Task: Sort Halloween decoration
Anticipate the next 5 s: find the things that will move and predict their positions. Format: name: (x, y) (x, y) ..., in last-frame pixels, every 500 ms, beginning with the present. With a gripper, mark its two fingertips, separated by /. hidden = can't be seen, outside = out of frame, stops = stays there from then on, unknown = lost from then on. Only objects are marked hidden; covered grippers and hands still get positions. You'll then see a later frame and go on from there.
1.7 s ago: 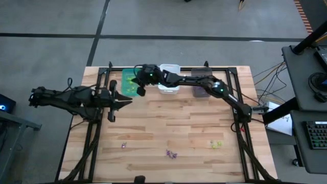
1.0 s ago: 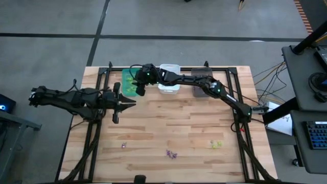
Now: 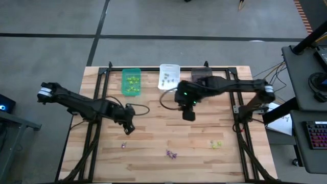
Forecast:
robot's left gripper: (132, 123)/(132, 124) (128, 135)/(128, 136) (123, 138)/(125, 141) (125, 140)/(127, 145) (124, 142)/(126, 145) (125, 141)/(125, 141) (139, 132)/(139, 132) (158, 109)/(158, 109) (166, 81)/(166, 81) (167, 77)/(167, 77) (166, 78)/(168, 80)
robot's right gripper: (179, 110)/(179, 106) (185, 118)/(184, 114) (185, 119)/(185, 115) (185, 119)/(185, 115) (184, 119)/(184, 115) (185, 119)/(185, 116) (194, 125)/(194, 122) (192, 131)/(192, 129) (187, 129)/(186, 127) (185, 124)/(185, 121) (184, 121)/(185, 119)

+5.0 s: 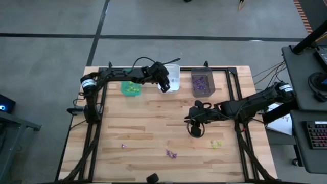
robot's left gripper: (166, 78)/(167, 81) (172, 86)/(173, 89) (171, 104)/(172, 106) (165, 119)/(165, 122) (161, 130)/(160, 133) (159, 145)/(158, 148) (158, 150)/(157, 154) (158, 150)/(157, 153) (159, 148)/(158, 151) (157, 147)/(156, 150) (147, 141)/(147, 144)
robot's right gripper: (184, 121)/(185, 119) (184, 119)/(184, 117) (184, 121)/(185, 119) (187, 139)/(188, 138) (185, 148)/(185, 147) (177, 156)/(177, 154) (174, 157)/(173, 154) (176, 156)/(175, 152) (176, 154)/(175, 152) (176, 153)/(176, 153) (175, 140)/(175, 140)

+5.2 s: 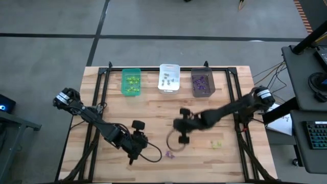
small purple decoration: hidden (123, 146) hidden hidden hidden hidden hidden hidden hidden hidden (161, 128)
robot's left gripper: (146, 139)/(146, 142) (137, 128)/(137, 129) (132, 124)/(133, 125) (130, 129)/(130, 130) (122, 139)/(122, 140) (121, 141)/(123, 145) (120, 143)/(123, 148) (121, 144)/(123, 147) (122, 146)/(122, 146) (135, 139)/(135, 139) (157, 137)/(157, 137)
robot's right gripper: (175, 128)/(175, 128) (186, 90)/(186, 90) (205, 74)/(205, 74) (204, 77)/(205, 76) (202, 79)/(204, 77) (200, 81)/(202, 79) (200, 82)/(203, 79) (200, 82)/(203, 79) (201, 80)/(203, 78) (195, 80)/(197, 78) (181, 103)/(181, 99)

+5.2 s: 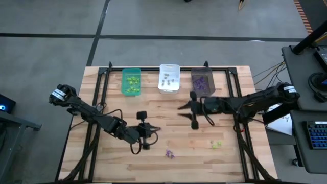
small purple decoration: (161, 128) (159, 114) (160, 112) (161, 111) (162, 111) (163, 111) (165, 109) hidden hidden hidden hidden
robot's left gripper: (160, 129)/(160, 129) (158, 114)/(158, 114) (159, 112)/(159, 112) (160, 112)/(160, 112) (161, 112)/(161, 112) (161, 112)/(161, 112) (161, 111)/(162, 112) (159, 110)/(162, 115) stops
robot's right gripper: (177, 113)/(177, 109) (169, 116)/(169, 112) (163, 114)/(163, 111) (163, 114)/(163, 111) (163, 114)/(163, 111) (163, 112)/(163, 111) (163, 112)/(163, 112) (182, 90)/(182, 90) (204, 78)/(204, 78) (200, 77)/(201, 76) (199, 75)/(202, 73)

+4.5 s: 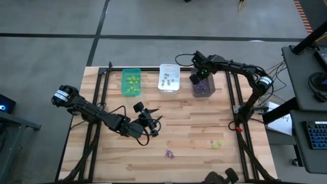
robot's left gripper: (159, 109)/(162, 115) (159, 109)/(162, 115) (163, 131)/(162, 137) (161, 137)/(159, 143) (163, 138)/(161, 145) (167, 142)/(165, 148) (170, 145)/(168, 151) (170, 142)/(168, 148) (168, 147)/(165, 152) (168, 146)/(165, 151) (171, 148)/(169, 151)
robot's right gripper: (200, 77)/(201, 76) (199, 75)/(202, 73) (192, 84)/(194, 82) (185, 109)/(186, 107) (183, 118)/(184, 115) stops

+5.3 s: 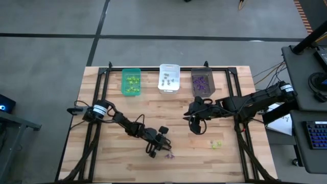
small purple decoration: (169, 148) (169, 144) (169, 142) (166, 147) (159, 156) (159, 156) (159, 156) (159, 156) (159, 156) (159, 154) (159, 152)
robot's left gripper: (170, 148)/(170, 149) (170, 145)/(170, 146) (170, 139)/(170, 140) (170, 137)/(169, 139) (161, 137)/(160, 139) (152, 151)/(152, 152) (150, 155)/(149, 156) (149, 159)/(148, 160) stops
robot's right gripper: (183, 118)/(184, 116) (184, 118)/(184, 116) (182, 126)/(182, 124) (180, 132)/(180, 128) (170, 142)/(169, 136) (166, 144)/(165, 138) (160, 155)/(159, 149) (158, 158)/(157, 152) (159, 157)/(158, 154) (158, 156)/(158, 156) (161, 145)/(161, 145)

